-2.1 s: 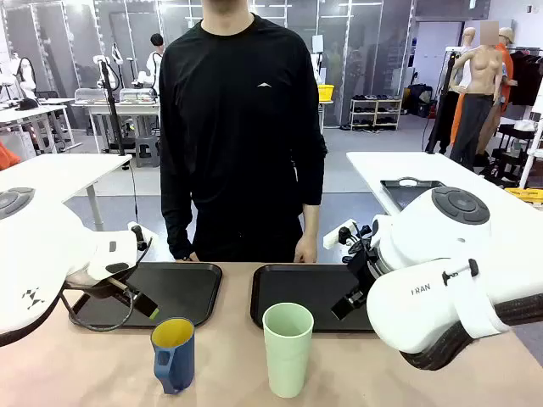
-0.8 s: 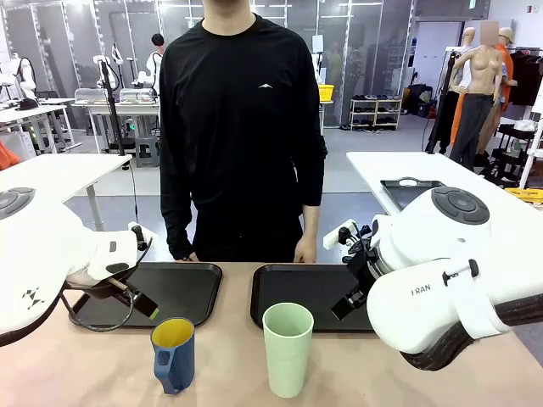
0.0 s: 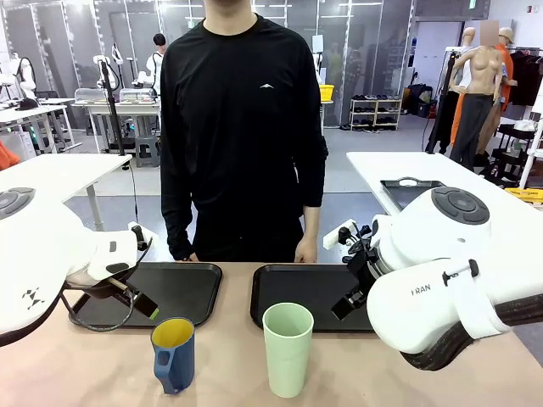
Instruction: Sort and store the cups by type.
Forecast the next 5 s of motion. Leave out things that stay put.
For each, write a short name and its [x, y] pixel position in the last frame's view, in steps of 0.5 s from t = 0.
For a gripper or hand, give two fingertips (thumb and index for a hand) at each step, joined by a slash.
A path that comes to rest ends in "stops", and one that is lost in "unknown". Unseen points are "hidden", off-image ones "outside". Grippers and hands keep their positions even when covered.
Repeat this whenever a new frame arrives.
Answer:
hand on the left: [199, 265]/[192, 275] [199, 265]/[191, 274] [199, 265]/[191, 274] [199, 265]/[191, 274] [199, 265]/[191, 274] [199, 265]/[191, 274] [198, 265]/[190, 274] [197, 265]/[189, 275] [196, 265]/[188, 274] [194, 264]/[187, 273] [188, 264]/[181, 273]
hand on the right: [296, 264]/[305, 271] [295, 263]/[305, 271] [295, 263]/[305, 271] [296, 263]/[305, 271] [297, 264]/[306, 271] [297, 264]/[306, 272] [296, 264]/[306, 272] [296, 265]/[305, 272] [290, 221]/[299, 222] [281, 149]/[289, 137] [272, 137]/[283, 130]
robot's left gripper: [154, 314]/[127, 295] [154, 302]/[126, 283] [152, 260]/[121, 240] [155, 253]/[123, 232] [143, 253]/[111, 232] [101, 261]/[71, 242] [90, 276]/[59, 261] stops
robot's right gripper: [366, 292]/[338, 313] [372, 278]/[343, 300] [377, 220]/[341, 245] [385, 209]/[345, 237] [400, 215]/[361, 241] [426, 230]/[390, 250] [432, 245]/[397, 261] stops

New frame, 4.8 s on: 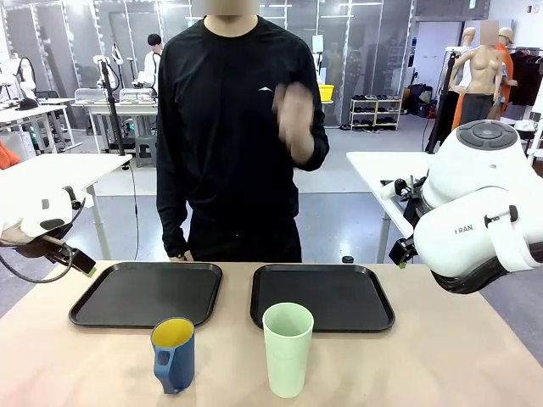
hand on the left: [193, 264]/[186, 273] [181, 265]/[174, 274] [175, 265]/[168, 274] [182, 265]/[175, 274] [187, 265]/[180, 275] stops
hand on the right: [276, 106]/[283, 86] [266, 183]/[283, 196] [260, 230]/[283, 264] [261, 234]/[282, 268] stops
robot's right gripper: [434, 247]/[401, 264] [434, 247]/[401, 264] [434, 247]/[401, 264] [434, 247]/[401, 264] [434, 247]/[401, 264] [443, 253]/[411, 272] [470, 271]/[447, 297] [477, 276]/[455, 303] [475, 275]/[454, 302] [453, 280]/[446, 311] [452, 290]/[453, 322]

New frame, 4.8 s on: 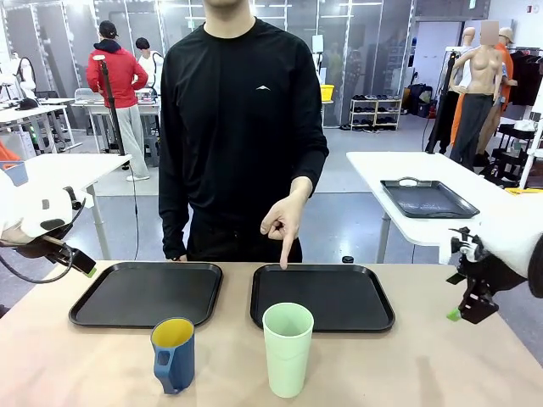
robot's right gripper: [451, 284]/[450, 317] [451, 288]/[452, 321] [431, 291]/[437, 325] [406, 286]/[412, 319] [400, 290]/[412, 321] [398, 294]/[413, 325] [399, 294]/[414, 325] [367, 302]/[385, 333] [333, 314]/[352, 346] [308, 315]/[325, 348] [296, 326]/[314, 359]

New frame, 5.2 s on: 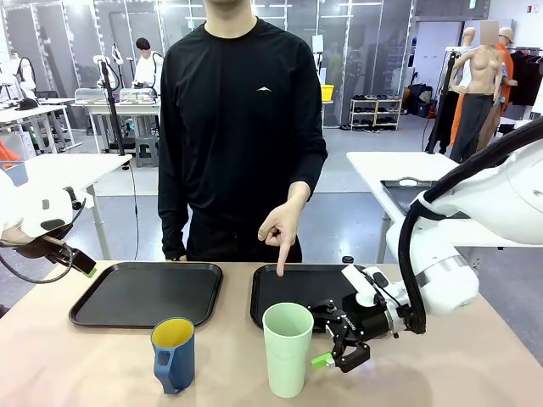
light green tumbler: [288, 348] [288, 348] [287, 348] [286, 348] [287, 348] [292, 333] [294, 330] [296, 326] stops
hand on the left: [187, 268]/[180, 277] [187, 268]/[180, 277] [187, 268]/[180, 277] [187, 268]/[180, 277] [188, 270]/[182, 280] [190, 270]/[183, 280] [190, 270]/[184, 279] [191, 270]/[184, 279] [190, 266]/[182, 275] [175, 140]/[166, 138] [178, 224]/[159, 256]
hand on the right: [260, 239]/[280, 276] [259, 239]/[279, 276] [259, 239]/[277, 273] [257, 235]/[262, 250] [305, 255]/[311, 261] [300, 262]/[307, 267] [300, 263]/[307, 270] [300, 265]/[308, 272] [298, 265]/[306, 274] [293, 266]/[301, 274] [291, 261]/[299, 269]
robot's right gripper: [292, 330]/[310, 364] [281, 333]/[300, 367] [271, 338]/[291, 372] [265, 343]/[281, 368] [267, 340]/[286, 369] [273, 325]/[290, 356] [276, 315]/[294, 347] stops

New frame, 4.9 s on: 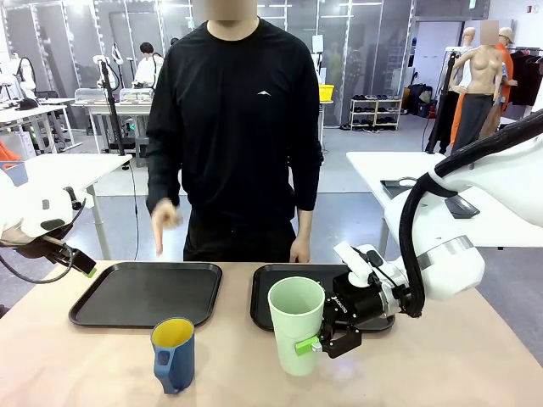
light green tumbler: [297, 325] [297, 325] [286, 315] [243, 282] [201, 253] [170, 248] [163, 253] [169, 257] [169, 263] [168, 268] [168, 270]
hand on the left: [178, 222]/[160, 254] [179, 229]/[159, 264] [182, 232]/[162, 267] [183, 230]/[164, 264] [185, 229]/[165, 262] [185, 228]/[166, 261] [187, 228]/[167, 262] stops
hand on the right: [291, 263]/[300, 270] [292, 256]/[297, 263] [287, 255]/[290, 262] [291, 259]/[296, 265] [294, 261]/[300, 268] stops
robot's right gripper: [276, 316]/[293, 348] [276, 316]/[293, 348] [266, 309]/[283, 341] [229, 266]/[241, 292] [186, 246]/[193, 267] [158, 243]/[160, 263] [155, 245]/[151, 264] [163, 249]/[157, 266] [163, 258]/[156, 275] [165, 262]/[156, 280] [165, 263]/[156, 283]

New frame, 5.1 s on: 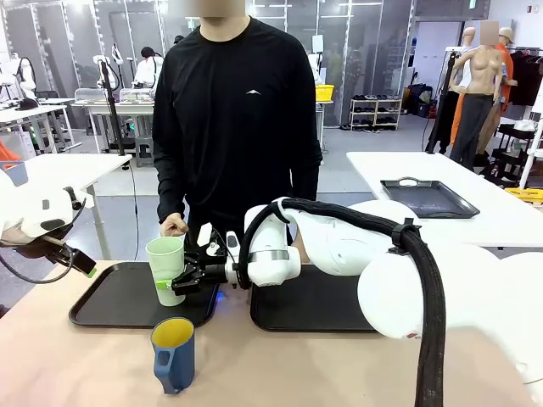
hand on the left: [187, 230]/[167, 265] [182, 246]/[169, 269] outside outside outside outside outside outside [176, 253]/[167, 265] [156, 38]/[146, 28] [182, 171]/[165, 199]
robot's right gripper: [165, 264]/[157, 284] [171, 261]/[163, 281] [187, 262]/[181, 280] [203, 260]/[198, 278] [200, 263]/[195, 280] [201, 263]/[195, 280] [203, 264]/[198, 283] [248, 258]/[239, 280] [324, 263]/[314, 294] [393, 272]/[380, 301] [410, 271]/[401, 300]

